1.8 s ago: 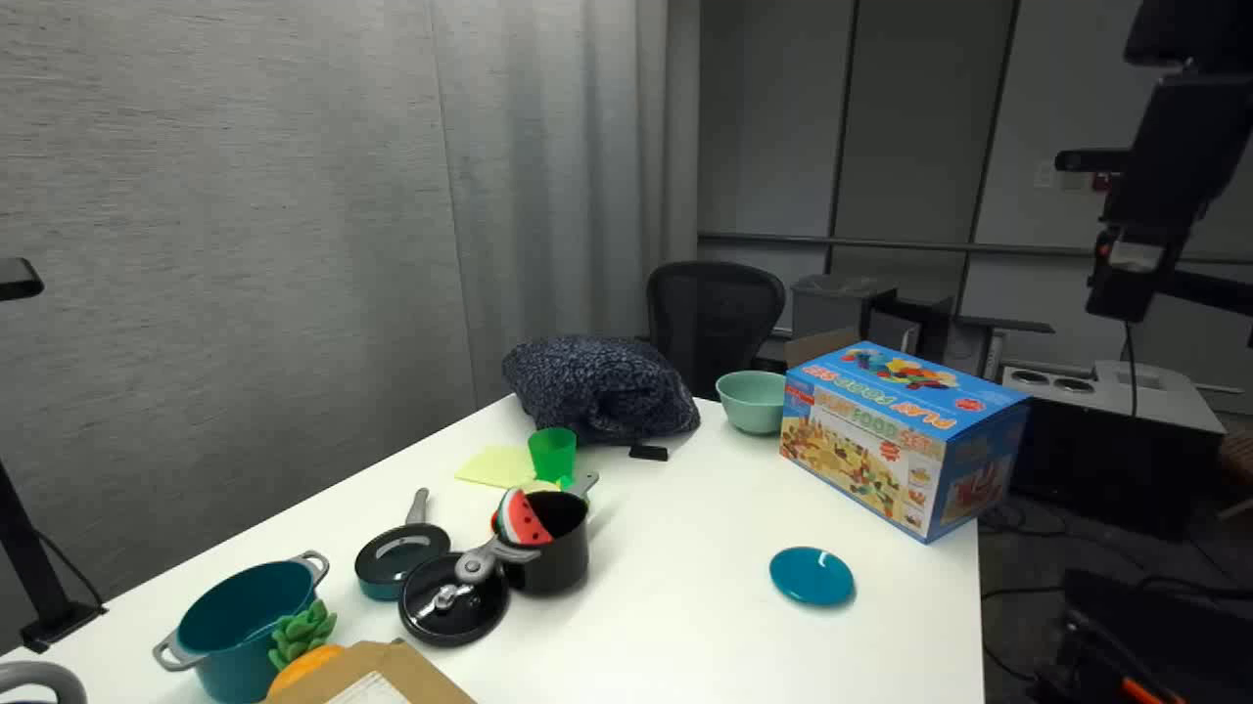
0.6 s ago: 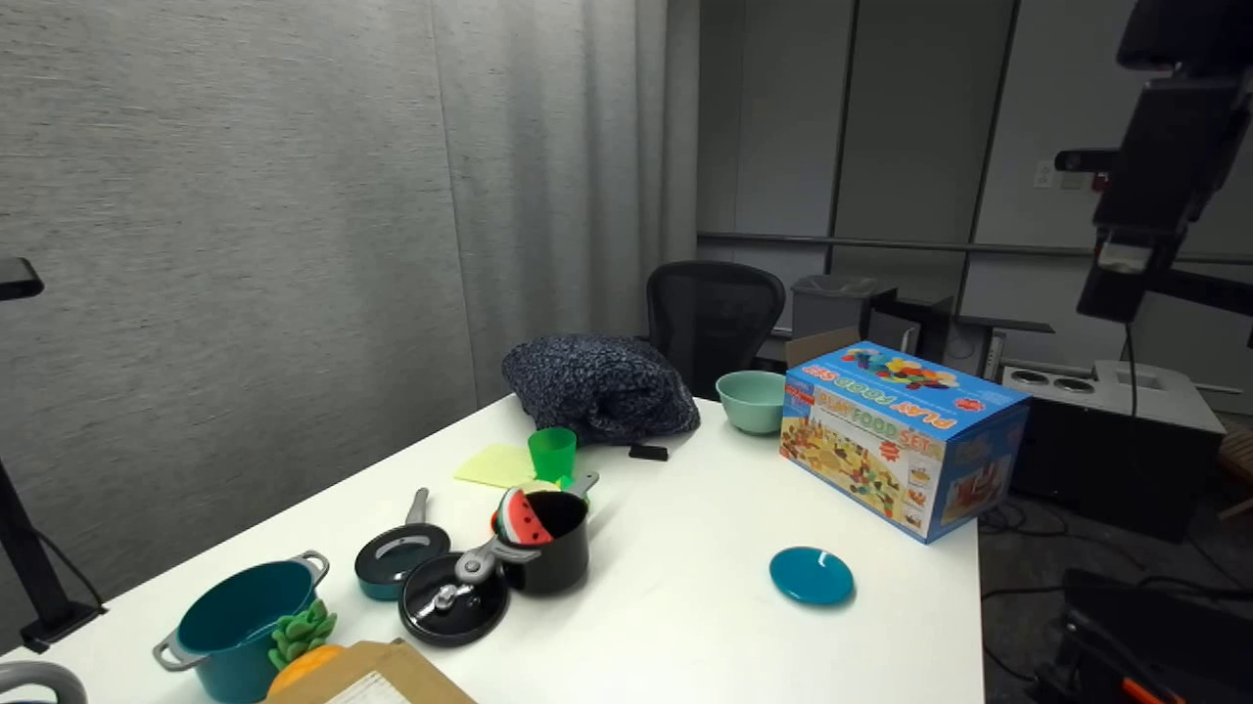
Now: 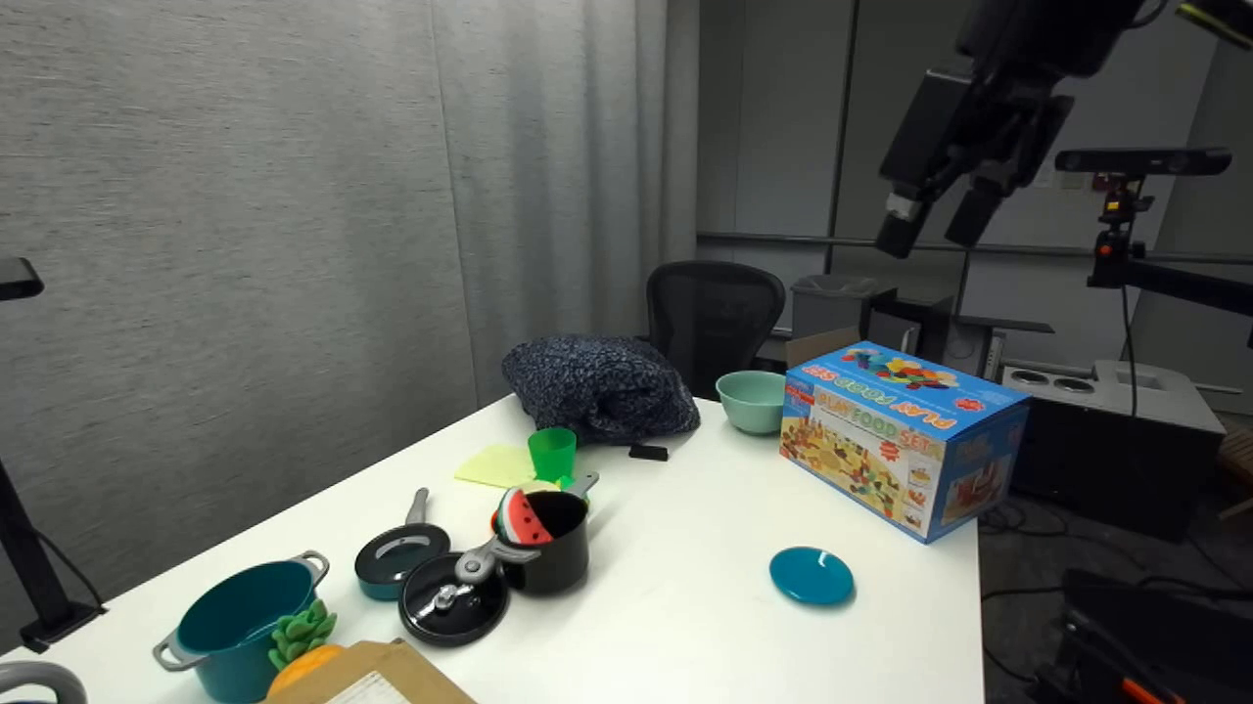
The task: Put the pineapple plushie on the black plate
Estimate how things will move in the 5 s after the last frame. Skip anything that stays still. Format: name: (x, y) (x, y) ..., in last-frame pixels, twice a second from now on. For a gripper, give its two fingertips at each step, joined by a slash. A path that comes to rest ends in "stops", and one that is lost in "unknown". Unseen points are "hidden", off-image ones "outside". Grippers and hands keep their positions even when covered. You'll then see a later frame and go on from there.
gripper: (957, 237)/(893, 248) (886, 257)/(823, 275) (886, 258)/(826, 276) (834, 282)/(786, 301) (718, 306)/(663, 317) (696, 312)/(638, 323) (681, 316)/(620, 323) (567, 374)/(493, 374) (504, 458)/(425, 470) (490, 459)/(409, 471) (490, 459)/(410, 472)

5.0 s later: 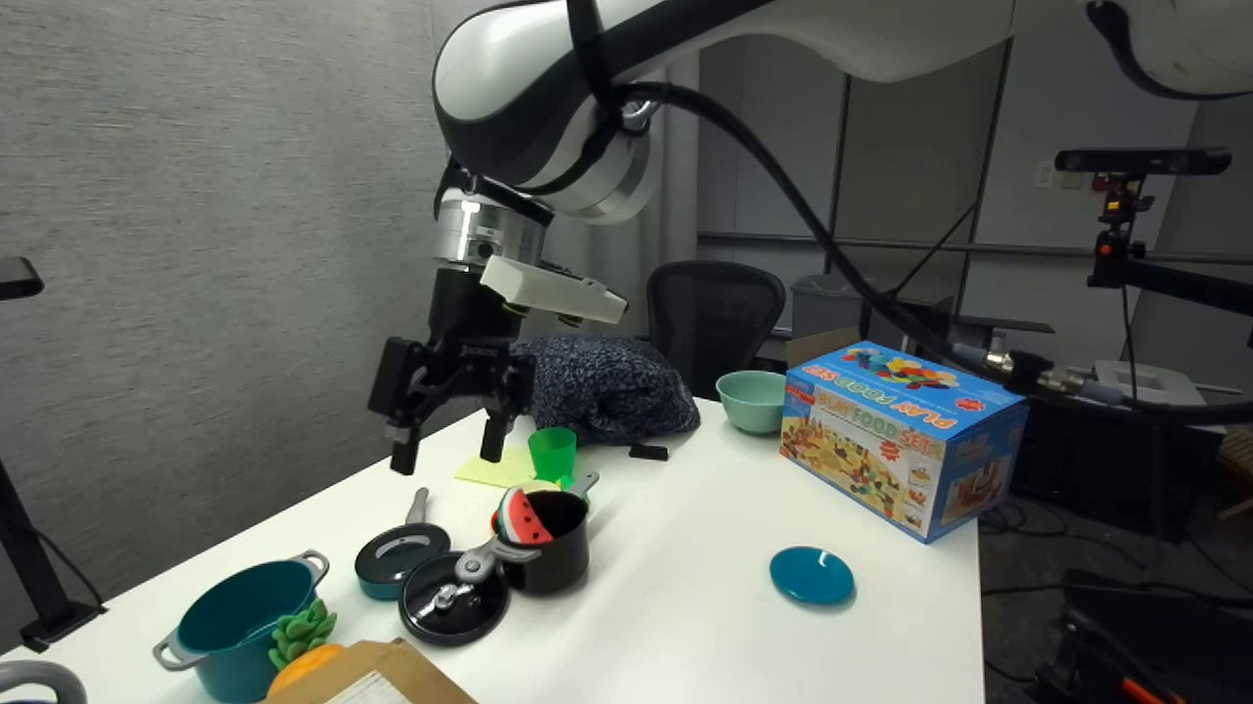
gripper: (490, 459)/(410, 472) (505, 470)/(428, 484) (508, 471)/(434, 487) (498, 496)/(426, 516) (460, 520)/(384, 543) (423, 562)/(340, 590) (413, 596)/(327, 634) (442, 581)/(360, 621) (410, 615)/(316, 659) (367, 655)/outside (374, 640)/(270, 696)

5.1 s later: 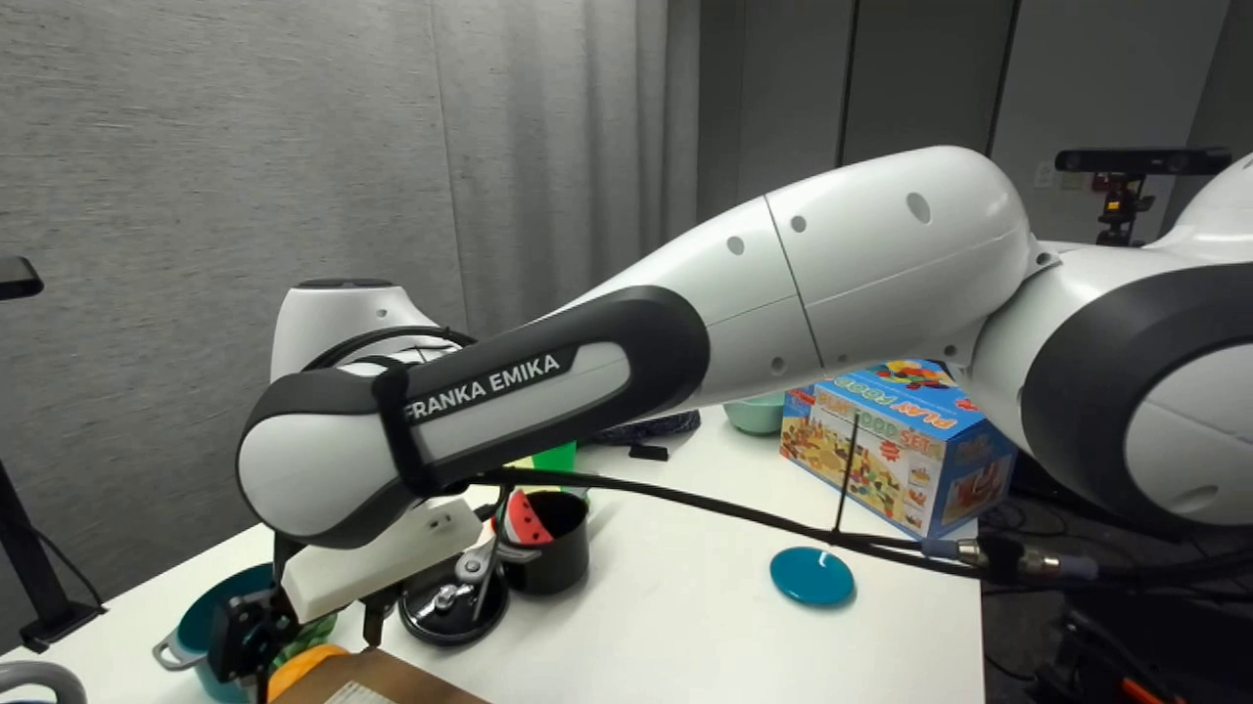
pineapple plushie: (307, 665) (331, 656) (345, 652) (329, 658) (314, 666) (302, 672) (324, 661) (347, 650) (360, 643) stops
gripper: (371, 639)/(267, 695) (408, 606)/(347, 641) (394, 610)/(375, 620) (412, 618)/(343, 654) (417, 638)/(323, 683) (405, 642)/(319, 674) (404, 651)/(376, 662) (408, 641)/(407, 641) (405, 541)/(383, 548) (468, 559)/(400, 583) (458, 579)/(370, 607)

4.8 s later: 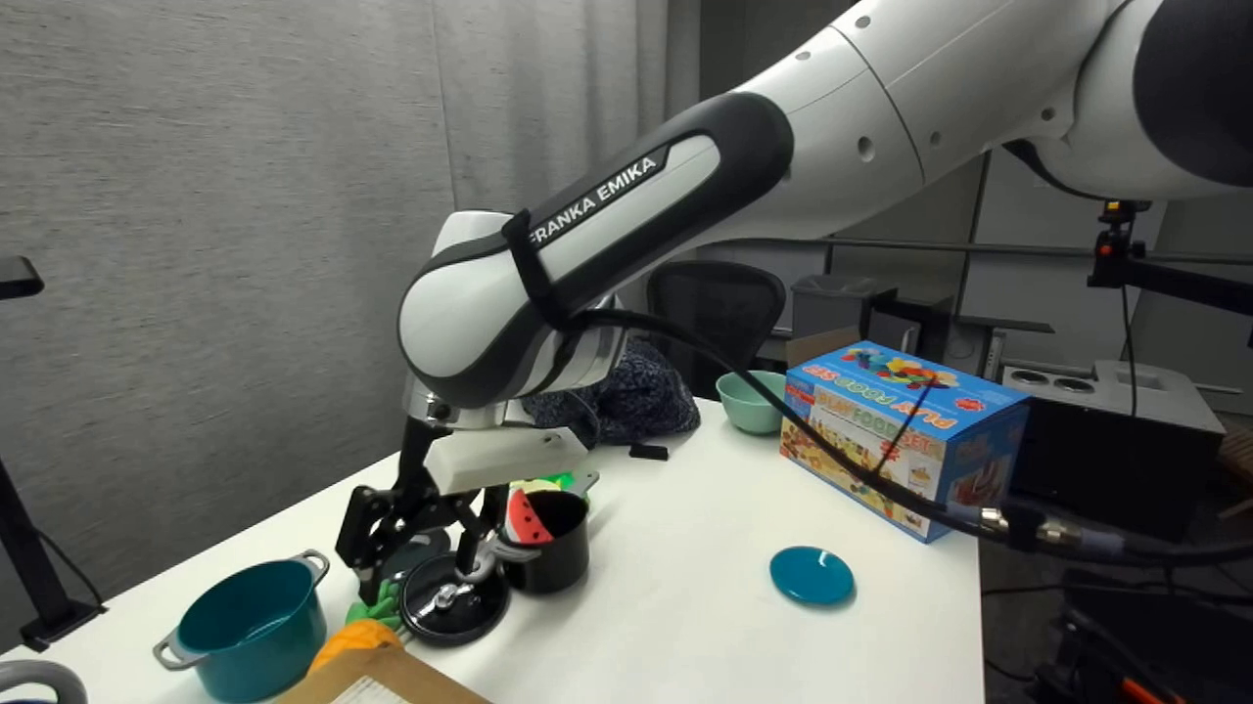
pineapple plushie: (360, 643) (360, 643) (360, 643) (360, 643) (360, 643) (360, 643) (360, 643) (360, 643) (355, 643) (370, 596) (388, 542)
gripper: (461, 570)/(375, 598) (459, 581)/(371, 609) (469, 560)/(389, 582) (466, 565)/(391, 576) (470, 577)/(399, 582) (467, 578)/(396, 584) (428, 598)/(349, 612) (413, 643)/(336, 675) (389, 654)/(352, 674) (379, 646)/(370, 652) (411, 530)/(403, 535)

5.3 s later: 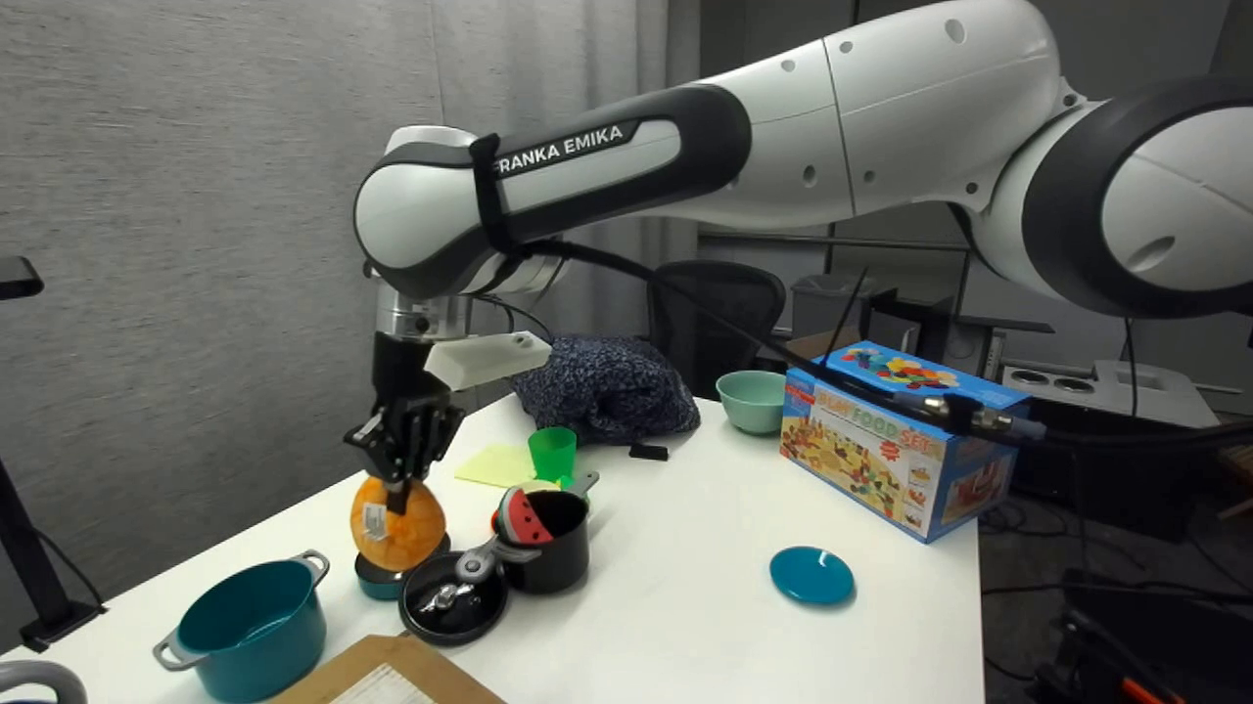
pineapple plushie: (397, 512) (417, 518) (450, 527) (520, 523) (550, 534) (565, 598) (578, 669) hidden hidden hidden hidden
gripper: (411, 504)/(404, 508) (411, 499)/(404, 503) (452, 513)/(444, 518) (532, 508)/(524, 512) (564, 524)/(555, 529) (579, 539)/(570, 544) (590, 659)/(582, 666) outside outside outside outside

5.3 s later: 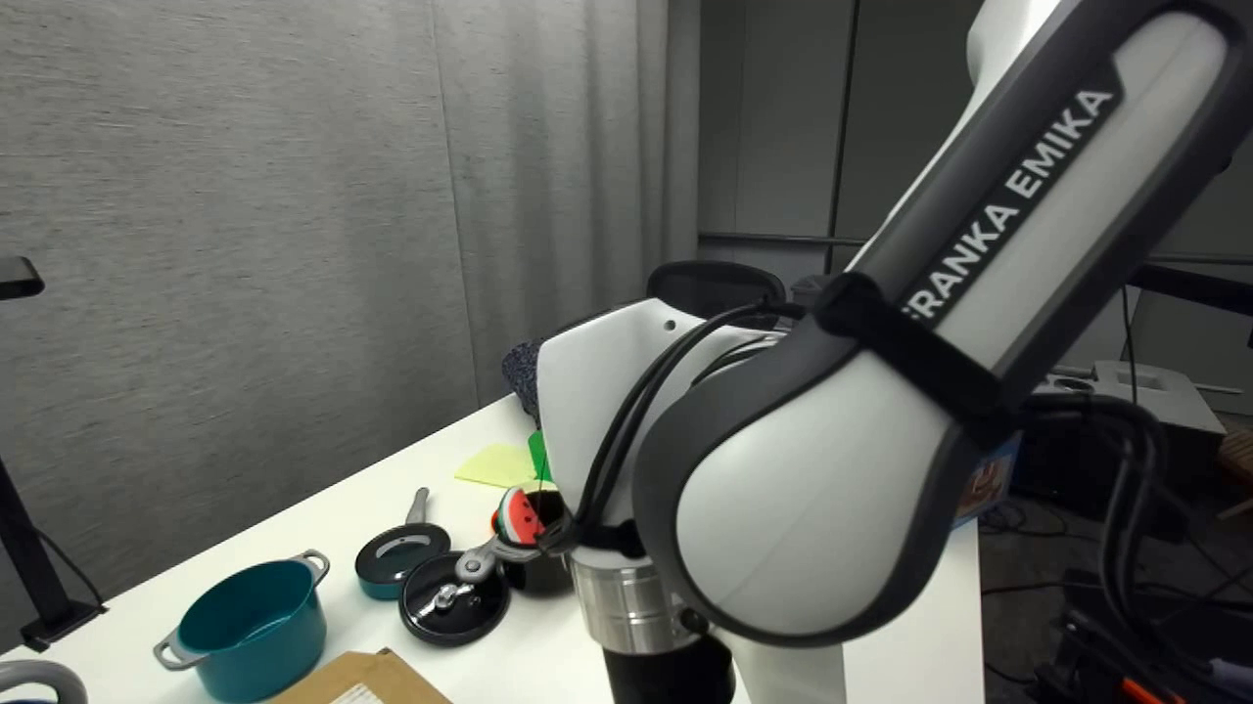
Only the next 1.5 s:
gripper: outside outside (707, 600)/(675, 682) (689, 450)/(637, 484)

